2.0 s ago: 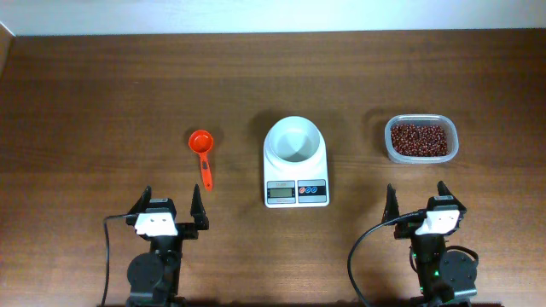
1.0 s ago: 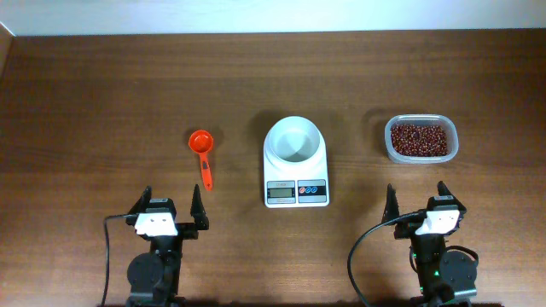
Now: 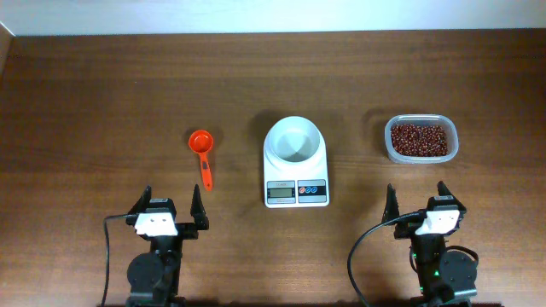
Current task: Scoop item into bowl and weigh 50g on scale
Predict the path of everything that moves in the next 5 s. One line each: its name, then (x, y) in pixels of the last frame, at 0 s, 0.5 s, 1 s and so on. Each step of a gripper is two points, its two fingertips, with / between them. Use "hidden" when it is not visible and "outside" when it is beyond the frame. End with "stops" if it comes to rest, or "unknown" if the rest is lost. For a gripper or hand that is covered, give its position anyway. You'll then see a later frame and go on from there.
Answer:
robot's left gripper: (150, 189)/(195, 186) (150, 189)/(195, 186) (150, 189)/(195, 186) (150, 189)/(195, 186) (150, 189)/(195, 186) (150, 189)/(195, 186) (150, 188)/(195, 186) (157, 181)/(205, 186) (199, 149)/(220, 147) (193, 176)/(214, 173) (197, 164)/(216, 161)
robot's right gripper: (392, 186)/(438, 183) (392, 186)/(438, 183) (392, 186)/(438, 183) (392, 186)/(438, 183) (392, 186)/(438, 183) (417, 180)/(473, 175) (391, 129)/(441, 119) (366, 127)/(409, 119) (369, 121)/(412, 120) (369, 123)/(412, 123) (363, 129)/(405, 130)

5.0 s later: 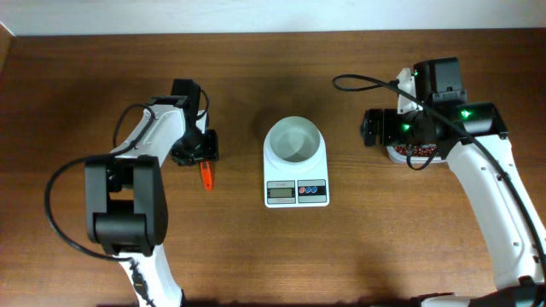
orange measuring scoop: (202, 153) (201, 153) (203, 151) (235, 130) (253, 122) (259, 124) (265, 120) (265, 118) (355, 113) (437, 136) (433, 136)
robot's left gripper: (197, 164)/(216, 161) (201, 160)/(215, 158) (207, 162)/(212, 161) (254, 129)/(256, 125) (258, 132)/(260, 126) (273, 134)/(275, 128) (274, 133)/(276, 127) (273, 131)/(279, 119) (268, 119)/(284, 97) (259, 124)/(287, 123) (249, 124)/(280, 127)
robot's right gripper: (363, 129)/(405, 130) (364, 134)/(405, 135) (354, 142)/(393, 144) (299, 158)/(323, 156) (244, 159)/(280, 153) (256, 139)/(265, 140) (267, 133)/(268, 133) (270, 132)/(270, 132) (367, 122)/(367, 122) (441, 138)/(441, 138) (437, 133)/(437, 133)

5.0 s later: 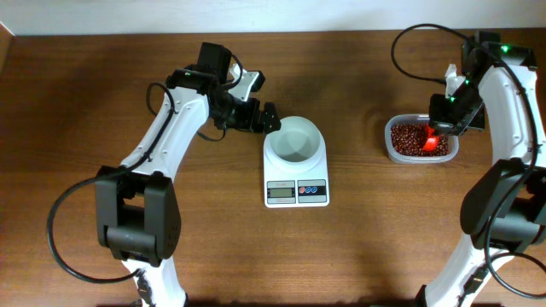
robot's left gripper: (249, 124)/(280, 127) (249, 124)/(280, 127) (248, 124)/(280, 127) (248, 124)/(280, 127) (248, 124)/(280, 127) (248, 124)/(280, 127) (248, 124)/(280, 127) (248, 124)/(280, 127) (248, 124)/(280, 127) (259, 115)/(259, 115) (316, 193)/(316, 193)
robot's right gripper: (437, 133)/(437, 133) (429, 121)/(459, 126) (423, 116)/(457, 124) (427, 132)/(445, 136) (435, 131)/(435, 131) (434, 130)/(434, 130) (428, 137)/(428, 137) (420, 136)/(432, 138) (437, 125)/(460, 129) (425, 119)/(466, 127) (424, 119)/(466, 126)

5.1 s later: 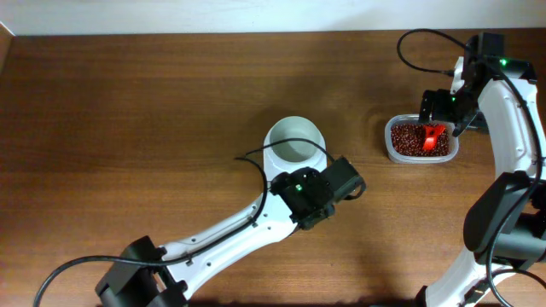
robot's left gripper: (309, 189)/(309, 189) (303, 193)/(303, 193) (301, 187)/(301, 187) (304, 189)/(304, 189) (305, 188)/(305, 188) (302, 191)/(302, 191) (303, 205)/(303, 205) (295, 179)/(295, 179) (193, 130)/(193, 130) (261, 186)/(261, 186) (294, 183)/(305, 195)

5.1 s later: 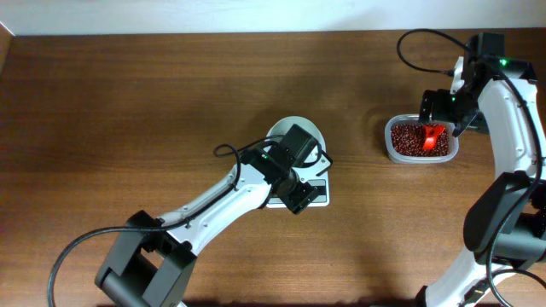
robot's left gripper: (291, 179)/(309, 200) (274, 169)/(302, 190) (263, 175)/(301, 181) (266, 180)/(304, 185) (260, 182)/(298, 190) (268, 177)/(304, 189) (268, 177)/(304, 189) (268, 175)/(304, 187) (266, 175)/(302, 188) (268, 174)/(303, 187) (261, 152)/(303, 162)

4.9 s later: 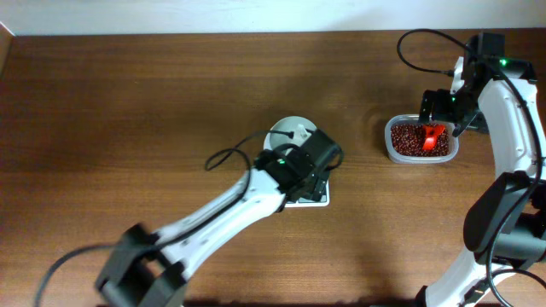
robot's left gripper: (273, 165)/(313, 179) (162, 123)/(203, 108) (139, 166)/(175, 146) (219, 184)/(250, 186) (255, 180)/(292, 195) (239, 190)/(281, 201) (238, 185)/(281, 198) (237, 184)/(280, 197) (237, 184)/(280, 197) (237, 184)/(280, 196) (245, 186)/(286, 200)
robot's right gripper: (424, 119)/(466, 126) (424, 119)/(466, 126) (424, 119)/(466, 126) (424, 119)/(466, 126) (424, 119)/(466, 126) (425, 116)/(466, 124) (424, 124)/(465, 133) (428, 138)/(448, 143) (435, 133)/(442, 134) (435, 130)/(435, 130) (435, 129)/(435, 129)

